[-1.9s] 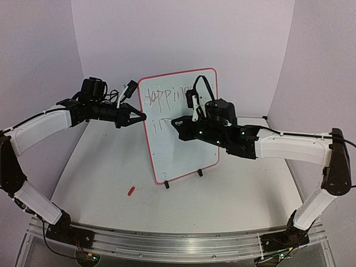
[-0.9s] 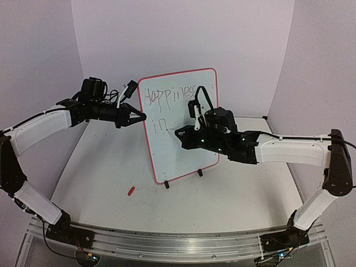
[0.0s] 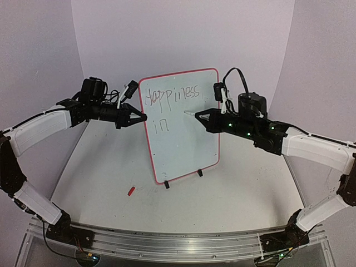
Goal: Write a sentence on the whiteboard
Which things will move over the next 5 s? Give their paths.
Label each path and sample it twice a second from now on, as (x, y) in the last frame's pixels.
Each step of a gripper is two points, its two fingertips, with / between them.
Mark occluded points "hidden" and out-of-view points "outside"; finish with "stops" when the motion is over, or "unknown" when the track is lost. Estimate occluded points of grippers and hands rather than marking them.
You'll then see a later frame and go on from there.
white marker pen: (197, 115) (193, 120) (191, 123) (189, 121) (188, 122) (189, 123) (191, 126) (188, 126) (192, 119) (193, 120) (193, 123)
right gripper: (195, 113)/(195, 117) (191, 118)/(191, 121) (189, 121)/(189, 124) (187, 120)/(187, 123) (186, 121)/(186, 123) (187, 121)/(187, 125) (189, 124)/(189, 127) (186, 125)/(186, 128) (190, 117)/(190, 120) (191, 119)/(191, 122) (191, 122)/(191, 125)

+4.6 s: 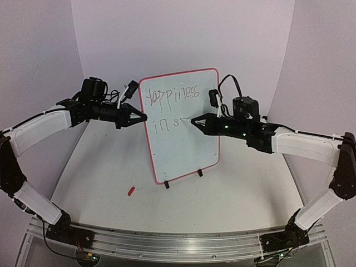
white marker pen: (193, 121) (193, 124) (193, 123) (193, 121) (193, 120) (192, 120) (192, 120) (193, 120) (201, 116) (197, 127) (197, 127)
right gripper: (191, 120)/(191, 122) (191, 123)/(191, 125) (191, 122)/(191, 125) (191, 119)/(191, 123) (191, 119)/(191, 122) (190, 118)/(190, 122) (190, 118)/(190, 121) (191, 118)/(191, 122) (199, 114)/(199, 117) (195, 125)/(195, 128) (195, 125)/(195, 128)

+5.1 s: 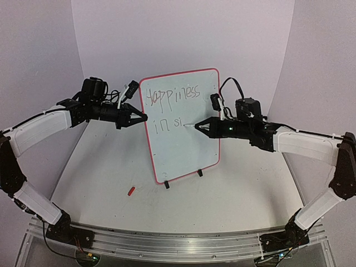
white marker pen: (197, 127) (196, 124) (197, 118) (198, 125) (199, 124) (200, 121) (201, 121) (202, 122) (203, 121) (205, 121) (206, 127)
right gripper: (195, 125)/(195, 128) (194, 122)/(194, 125) (196, 116)/(196, 120) (197, 123)/(197, 126) (197, 122)/(197, 125) (198, 119)/(198, 122) (199, 120)/(199, 123) (201, 120)/(200, 123) (202, 119)/(202, 122) (203, 120)/(203, 123) (205, 125)/(205, 128)

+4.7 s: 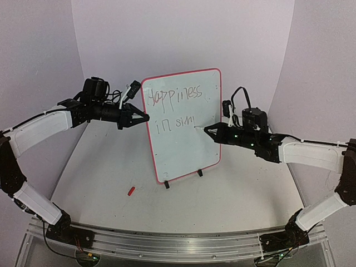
white marker pen: (206, 130) (207, 124) (205, 120) (206, 117) (207, 119) (205, 122) (206, 122) (211, 121) (215, 118) (211, 113) (210, 115)
right gripper: (204, 128)/(204, 131) (205, 122)/(205, 125) (203, 118)/(203, 121) (204, 115)/(204, 118) (205, 117)/(205, 120) (204, 120)/(204, 123) (205, 120)/(204, 123) (210, 119)/(209, 122) (213, 117)/(213, 120) (209, 111)/(209, 115) (208, 113)/(208, 116)

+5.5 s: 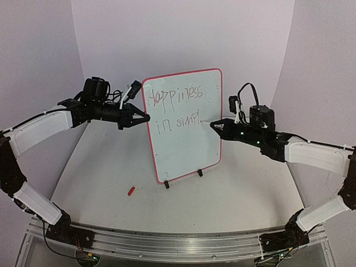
white marker pen: (212, 125) (212, 121) (212, 121) (212, 127) (215, 121) (212, 118) (211, 119) (210, 119) (215, 116) (218, 118) (219, 119)
right gripper: (210, 123)/(210, 126) (210, 119)/(210, 122) (211, 119)/(210, 122) (211, 125)/(211, 129) (214, 119)/(213, 122) (211, 117)/(210, 119) (210, 117)/(209, 120) (209, 117)/(209, 120) (214, 114)/(213, 117) (216, 115)/(216, 118) (217, 117)/(217, 121)

